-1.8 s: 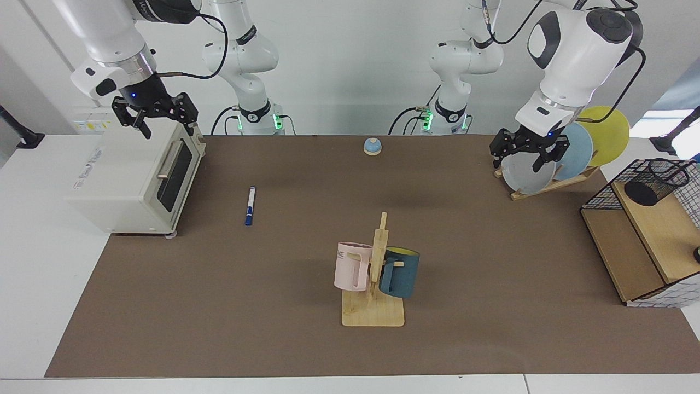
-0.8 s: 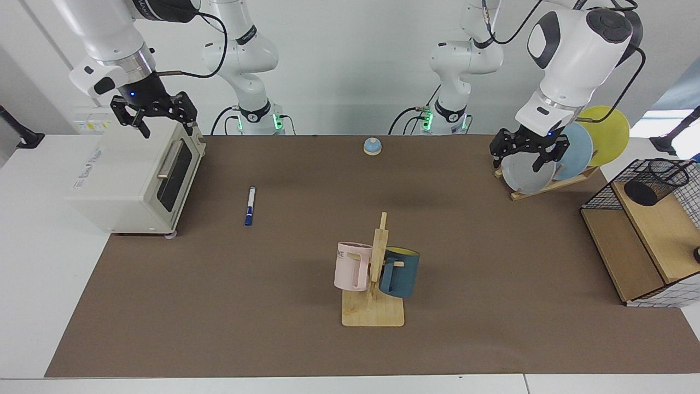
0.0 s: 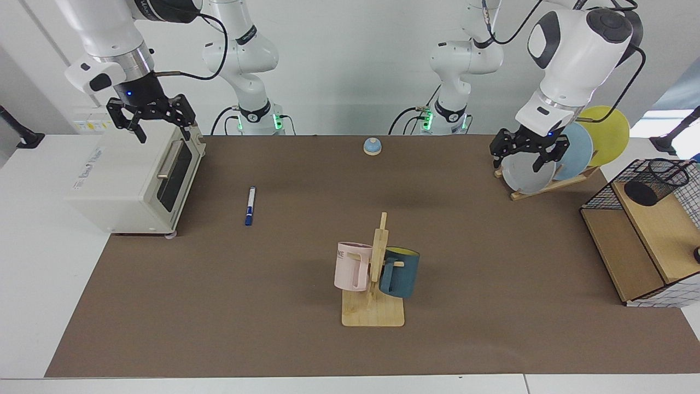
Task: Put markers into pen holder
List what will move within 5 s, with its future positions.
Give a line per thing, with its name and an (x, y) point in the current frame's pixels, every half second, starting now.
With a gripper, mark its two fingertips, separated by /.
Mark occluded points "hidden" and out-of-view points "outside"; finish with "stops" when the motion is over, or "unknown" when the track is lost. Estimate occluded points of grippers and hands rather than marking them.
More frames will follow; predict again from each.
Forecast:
white marker with blue cap: (250, 206) (250, 206) (250, 206) (250, 206) (250, 206) (250, 203) (269, 191) (323, 177) (353, 158) (356, 141) (358, 138)
robot's left gripper: (497, 166)/(534, 170) (497, 166)/(534, 170) (496, 167)/(533, 170) (496, 167)/(533, 170) (495, 165)/(532, 172) (493, 159)/(526, 178) (484, 154)/(505, 181) (463, 145)/(476, 173) (425, 134)/(440, 160) (391, 128)/(402, 155) (376, 118)/(388, 144)
robot's right gripper: (147, 144)/(189, 142) (188, 183)/(225, 181) (223, 215)/(253, 212) (233, 216)/(261, 214) (243, 217)/(253, 217) (244, 218)/(250, 218) (251, 202)/(255, 205) (308, 185)/(311, 189) (345, 164)/(347, 168) (340, 146)/(342, 150) (344, 145)/(346, 149)

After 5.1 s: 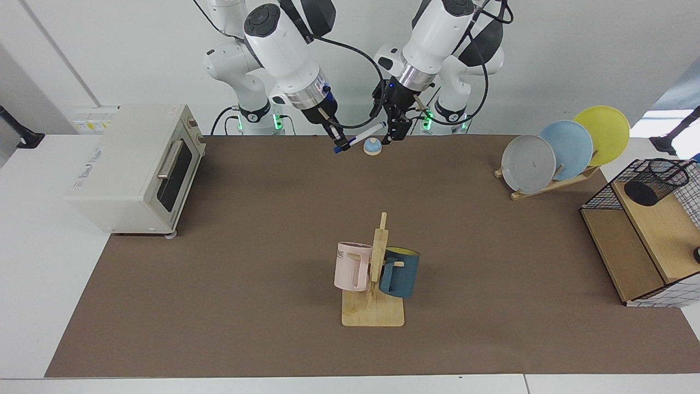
white marker with blue cap: (359, 138) (360, 138) (361, 137) (394, 148) (493, 161) (579, 160) (636, 150) (673, 148) (682, 156) (680, 164) (672, 173)
robot's left gripper: (373, 118)/(384, 144) (366, 128)/(371, 139) (367, 132)/(369, 137) (404, 141)/(407, 146) (495, 152)/(500, 156) (588, 150)/(594, 154) (666, 137)/(672, 143) (699, 126)/outside outside outside (692, 138)/outside
robot's right gripper: (345, 145)/(347, 148) (346, 144)/(348, 148) (343, 141)/(349, 151) (283, 154)/(302, 172) (176, 162)/(207, 174) (168, 158)/(205, 162) stops

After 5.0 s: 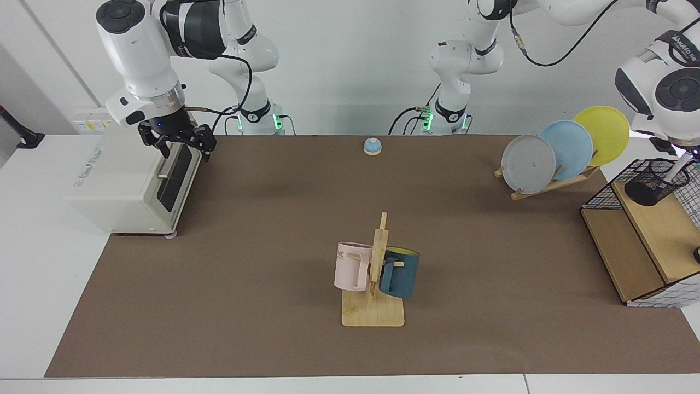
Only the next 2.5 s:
white marker with blue cap: (672, 173) (656, 178) stops
robot's left gripper: (692, 138)/outside (633, 152)/(662, 180) (556, 175)/(591, 193) (523, 183)/(559, 190) (527, 167)/(567, 170) unknown

